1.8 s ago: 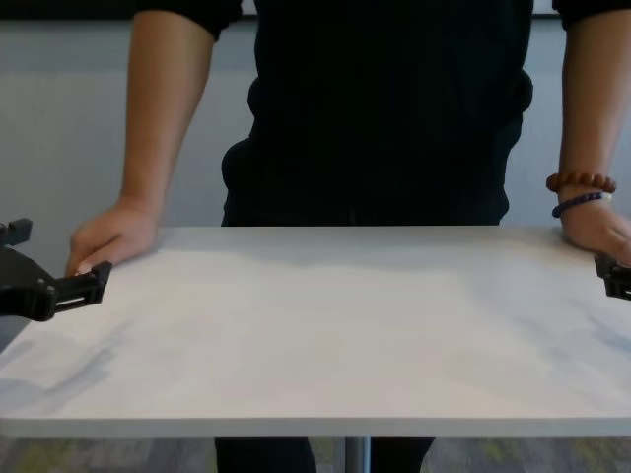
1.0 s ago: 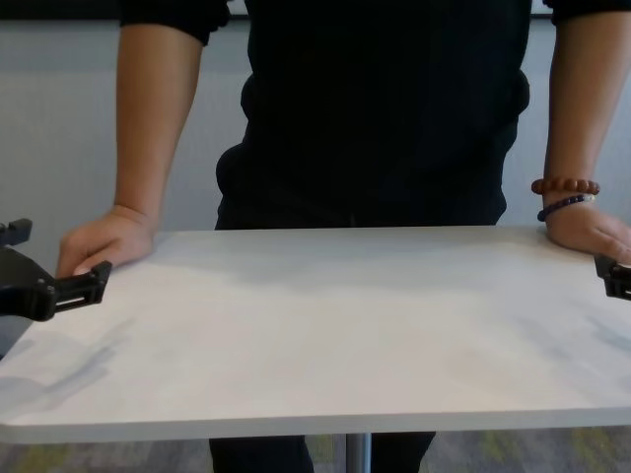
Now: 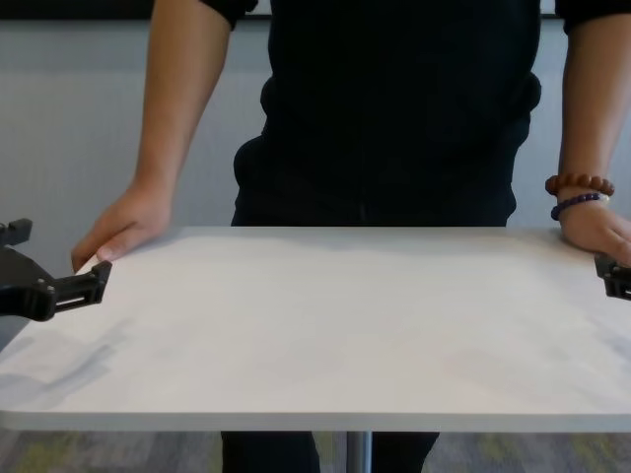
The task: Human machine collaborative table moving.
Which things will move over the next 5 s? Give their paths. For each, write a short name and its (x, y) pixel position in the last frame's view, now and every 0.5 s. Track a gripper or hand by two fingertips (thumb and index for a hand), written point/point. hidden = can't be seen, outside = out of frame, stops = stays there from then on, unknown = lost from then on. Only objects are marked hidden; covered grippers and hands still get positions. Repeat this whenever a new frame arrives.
left gripper: (30, 224)/(109, 264) (36, 227)/(114, 270) (42, 230)/(119, 275) (33, 255)/(109, 312) (14, 291)/(91, 363) (0, 365)/(30, 418) (81, 439)/(112, 462) (94, 434)/(123, 471) (99, 427)/(126, 471) (109, 427)/(132, 471) (112, 423)/(134, 471)
right gripper: (629, 212)/(597, 257) (629, 208)/(595, 253) (629, 204)/(593, 248) (629, 221)/(602, 270) (629, 251)/(618, 307) outside outside outside outside (629, 366)/(608, 462) (629, 365)/(606, 461)
hand on the left: (102, 256)/(76, 271) (102, 257)/(76, 272) (102, 258)/(76, 273) (103, 258)/(77, 272) (104, 259)/(82, 269) (102, 259)/(84, 267) (102, 260)/(82, 269) (102, 260)/(81, 268) (90, 258)/(82, 267) (75, 255)/(84, 266) (76, 253)/(88, 264)

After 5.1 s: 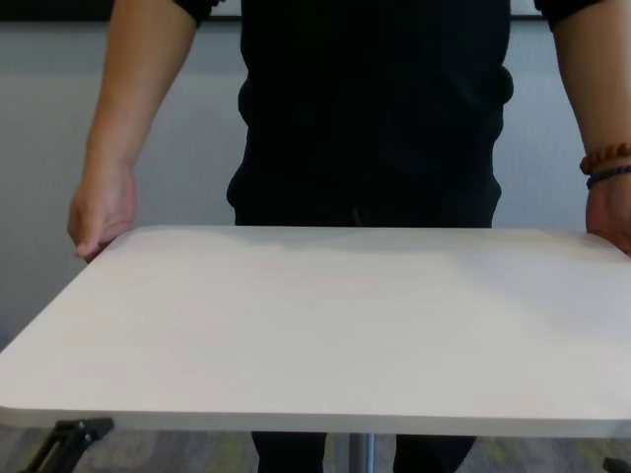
left gripper: (111, 422)/(134, 471) (115, 381)/(139, 471) (118, 357)/(141, 451) (121, 341)/(144, 433) (114, 337)/(136, 428) (121, 334)/(142, 425) stops
right gripper: (629, 365)/(605, 461) (629, 360)/(602, 457) (629, 352)/(600, 449) (629, 346)/(599, 444) (629, 339)/(592, 443) (628, 341)/(592, 445) (622, 342)/(589, 446) (608, 345)/(581, 444) (600, 343)/(577, 440) (603, 336)/(577, 432) (605, 330)/(578, 425)
hand on the left: (79, 253)/(90, 263) (86, 258)/(86, 266) (87, 257)/(84, 265) (87, 257)/(84, 265) (90, 256)/(85, 265) (90, 256)/(85, 264) (89, 256)/(84, 264) (86, 258)/(81, 265) (84, 258)/(78, 266) stops
hand on the right: (629, 254)/(629, 264) (629, 256)/(629, 263) (627, 255)/(629, 263) (626, 255)/(629, 263) (625, 255)/(629, 262) (624, 255)/(629, 262) (623, 254)/(629, 260) (618, 252)/(626, 257) (614, 250)/(623, 255) (611, 248)/(620, 253) (609, 246)/(618, 251)

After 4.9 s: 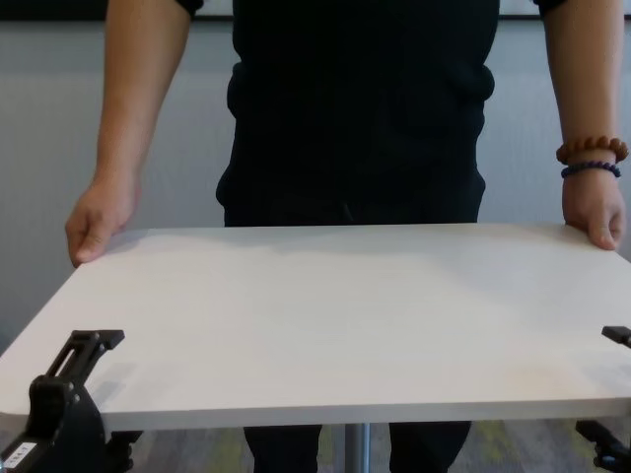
left gripper: (122, 334)/(143, 426) (122, 334)/(143, 426) (122, 334)/(143, 426) (122, 334)/(143, 426) (122, 334)/(143, 426) (122, 334)/(143, 426) (122, 334)/(143, 426) (123, 335)/(143, 424) (126, 342)/(141, 417) (129, 356)/(138, 403) (131, 367)/(135, 393)
right gripper: (604, 331)/(578, 426) (605, 327)/(577, 422) (606, 323)/(577, 418) (606, 321)/(577, 417) (606, 321)/(577, 417) (606, 321)/(577, 417) (606, 321)/(577, 417) (605, 324)/(578, 414) (600, 333)/(583, 405) (597, 349)/(589, 389) (595, 358)/(592, 380)

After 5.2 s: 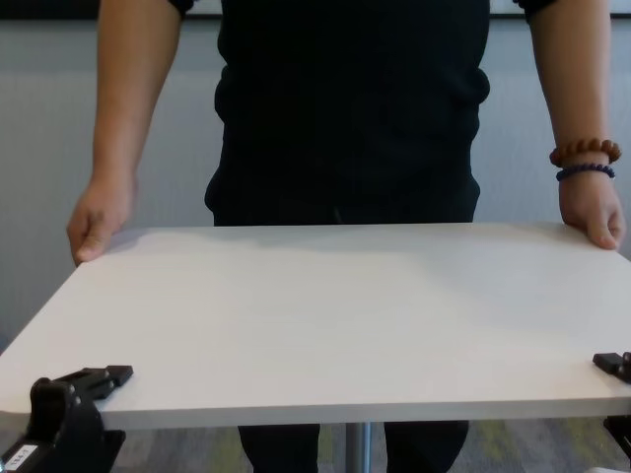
white pedestal table: (328, 327) (328, 326) (328, 326) (328, 326) (327, 319) (332, 298) (342, 285) (350, 273) (357, 265) (361, 264) (364, 263)
left gripper: (131, 371)/(135, 390) (131, 370)/(135, 389) (131, 370)/(135, 389) (130, 369)/(134, 388) (125, 359)/(129, 379) (134, 333)/(138, 353) (155, 319)/(158, 339) (175, 307)/(177, 327) (194, 299)/(195, 319) (208, 300)/(209, 320) (210, 299)/(211, 319)
right gripper: (595, 359)/(592, 379) (595, 359)/(592, 379) (595, 359)/(592, 379) (594, 358)/(591, 379) (592, 349)/(589, 369) (590, 322)/(588, 342) (591, 309)/(589, 330) (591, 298)/(589, 318) (586, 294)/(584, 314) (581, 293)/(579, 313) (578, 295)/(576, 315)
hand on the left: (83, 257)/(78, 266) (82, 257)/(78, 265) (81, 257)/(77, 265) (80, 256)/(76, 264) (78, 251)/(73, 259) (83, 236)/(77, 244) (101, 219)/(90, 230) (117, 203)/(101, 216) (129, 196)/(109, 208) (140, 194)/(116, 207) (148, 193)/(123, 206)
hand on the right: (610, 246)/(619, 250) (611, 247)/(621, 250) (609, 250)/(622, 253) (609, 250)/(622, 253) (607, 247)/(620, 250) (605, 230)/(618, 233) (611, 215)/(624, 219) (617, 202)/(628, 207) stops

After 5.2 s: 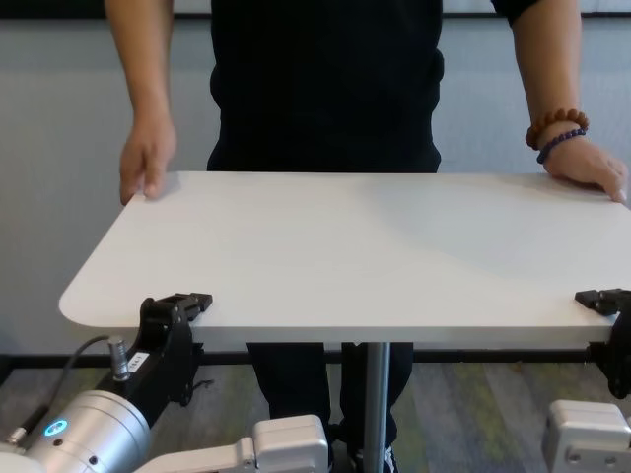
white pedestal table: (366, 263) (369, 263) (370, 270) (372, 273) stops
left gripper: (210, 299)/(211, 318) (210, 302)/(211, 321) (213, 308)/(213, 327) (215, 312)/(215, 331) (216, 314)/(215, 332) (216, 313)/(215, 332) (215, 313)/(215, 332) (216, 304)/(216, 338) (217, 293)/(217, 346) (199, 276)/(208, 351) (147, 268)/(184, 358)
right gripper: (577, 296)/(575, 316) (578, 296)/(576, 316) (576, 303)/(574, 323) (576, 306)/(574, 325) (576, 306)/(574, 326) (576, 306)/(574, 326) (576, 306)/(574, 326) (577, 298)/(572, 333) (578, 287)/(569, 342) (593, 275)/(576, 350) (617, 265)/(588, 349)
hand on the left: (151, 193)/(125, 205) (158, 196)/(131, 206) (159, 206)/(132, 214) (161, 212)/(134, 220) (163, 216)/(136, 224) (164, 218)/(136, 225) stops
hand on the right: (618, 199)/(626, 203) (617, 199)/(624, 203) (612, 209)/(620, 212) (613, 213)/(620, 216) (614, 215)/(621, 219) (614, 217)/(621, 221) stops

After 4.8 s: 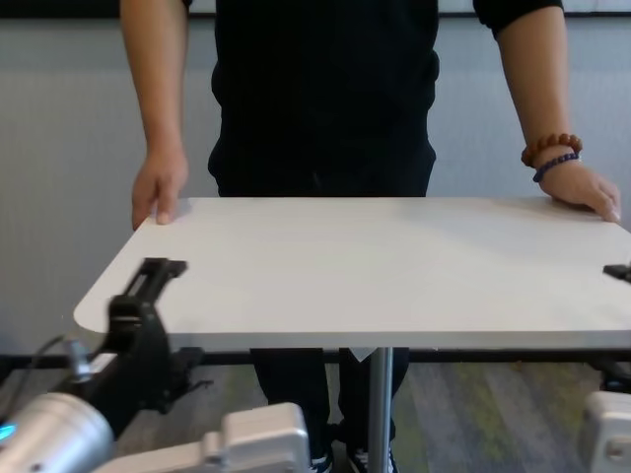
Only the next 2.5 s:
left gripper: (184, 266)/(200, 353) (110, 270)/(167, 364) (81, 208)/(181, 278) (77, 140)/(187, 211) (74, 141)/(184, 213) (70, 150)/(181, 223)
right gripper: (605, 269)/(583, 354) (629, 262)/(593, 344) (629, 181)/(555, 263) (594, 109)/(501, 182) (582, 114)/(490, 189) (573, 129)/(484, 204)

